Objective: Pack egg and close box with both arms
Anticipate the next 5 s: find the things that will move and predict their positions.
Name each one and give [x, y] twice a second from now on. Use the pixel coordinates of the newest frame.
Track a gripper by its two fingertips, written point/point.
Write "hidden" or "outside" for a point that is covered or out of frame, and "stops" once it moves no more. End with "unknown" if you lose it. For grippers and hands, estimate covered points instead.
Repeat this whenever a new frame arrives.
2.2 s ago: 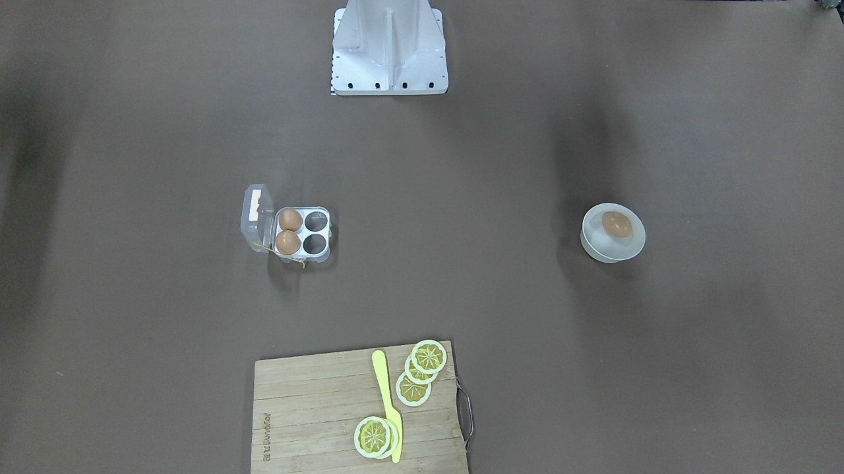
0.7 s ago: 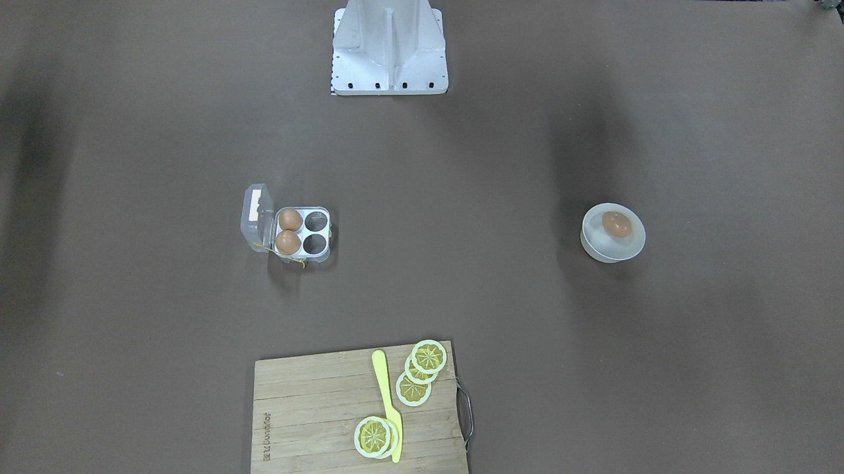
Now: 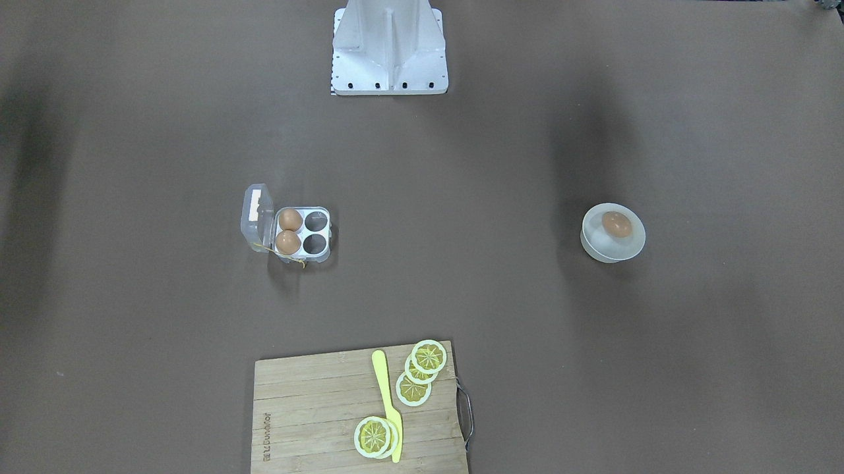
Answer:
robot's left gripper: outside outside outside outside outside outside outside [781, 194]/[736, 199] [700, 211]/[656, 222] [651, 225]/[613, 237] [635, 224]/[600, 234]

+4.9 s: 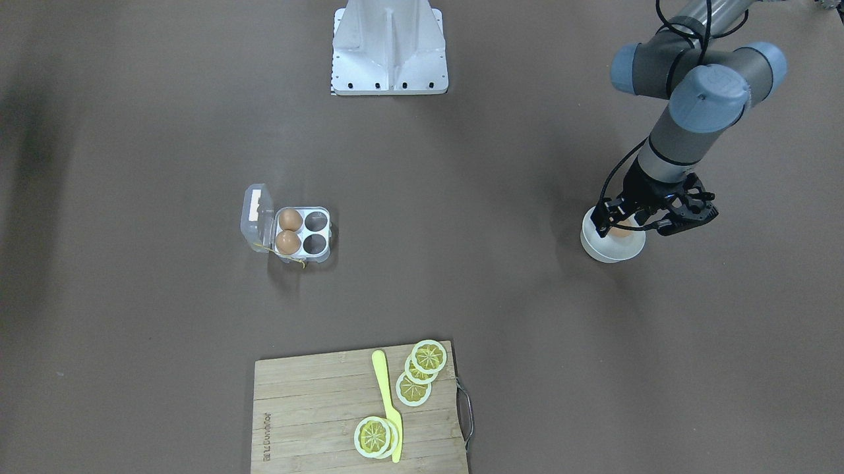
robot's left gripper: [637, 224]/[601, 234] [631, 225]/[599, 234] [630, 226]/[599, 235] [630, 225]/[599, 234] [627, 223]/[597, 232] [625, 221]/[595, 231] [624, 221]/[593, 230] [621, 221]/[591, 230] stops

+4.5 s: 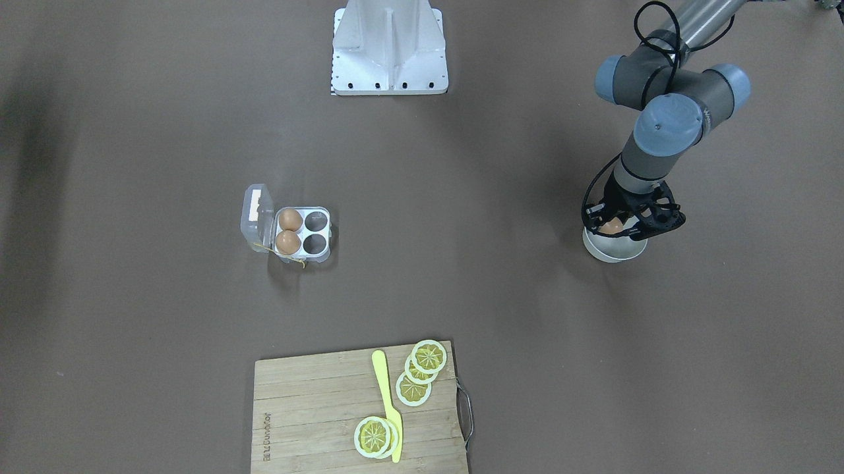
brown egg: [611, 224] [616, 221] [601, 218] [540, 213] [480, 208] [419, 211] [358, 213] [328, 213] [322, 216] stops
robot's left gripper: [619, 224]/[593, 231] [616, 224]/[594, 230] [629, 213]/[607, 220] [601, 218]/[579, 225] [489, 209]/[464, 212] [419, 208]/[396, 208] [363, 218]/[340, 217] [338, 219]/[314, 218] [330, 220]/[307, 220] [326, 222]/[302, 221] [333, 217]/[289, 216]

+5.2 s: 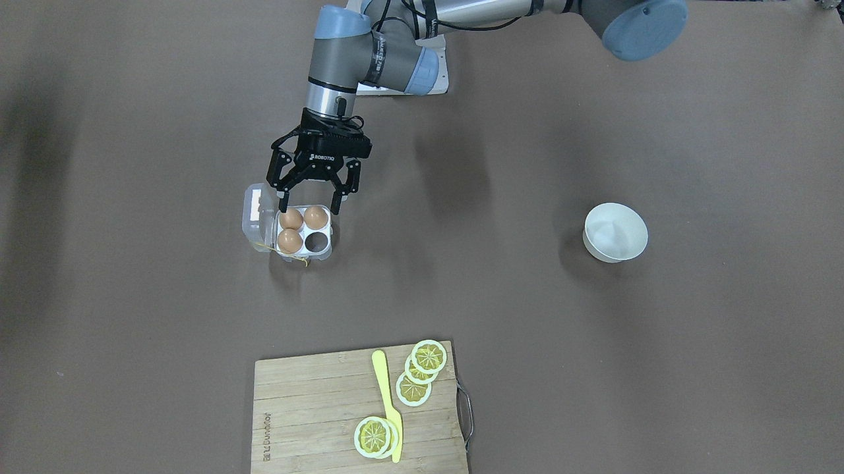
robot's left gripper: [332, 215]/[285, 212] [336, 219]/[286, 217] [403, 213]/[351, 217] [502, 203]/[446, 211] [608, 194]/[548, 204] [693, 198]/[632, 211] [740, 200]/[679, 213] [759, 199]/[696, 212] [763, 202]/[700, 215] stops
robot's right gripper: outside outside outside [19, 192]/outside [80, 203]/[60, 205] [144, 215]/[144, 215] [202, 215]/[202, 215] [227, 228]/[227, 228] [255, 221]/[255, 221] [301, 214]/[301, 214] [325, 208]/[325, 208]

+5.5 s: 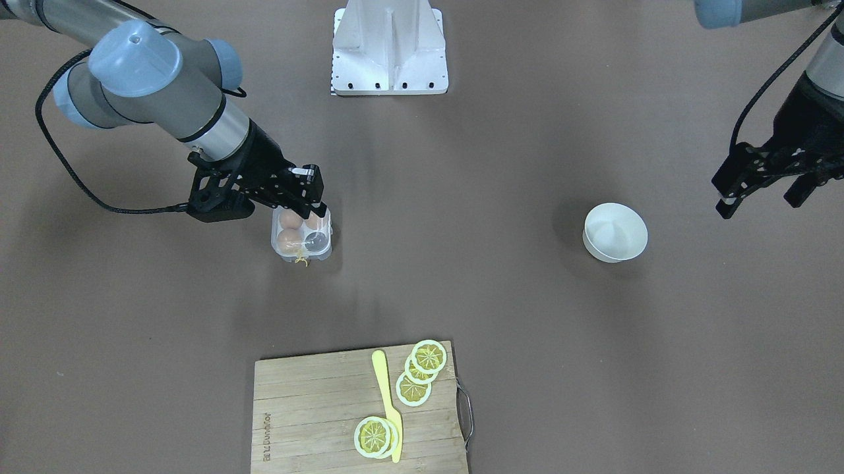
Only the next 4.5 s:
robot's left gripper: [787, 204]/[722, 214] [823, 210]/[757, 216] outside/[821, 214] outside outside outside outside stops
robot's right gripper: [322, 213]/[313, 214] [246, 234]/[197, 238] [72, 259]/[9, 267] outside outside outside stops

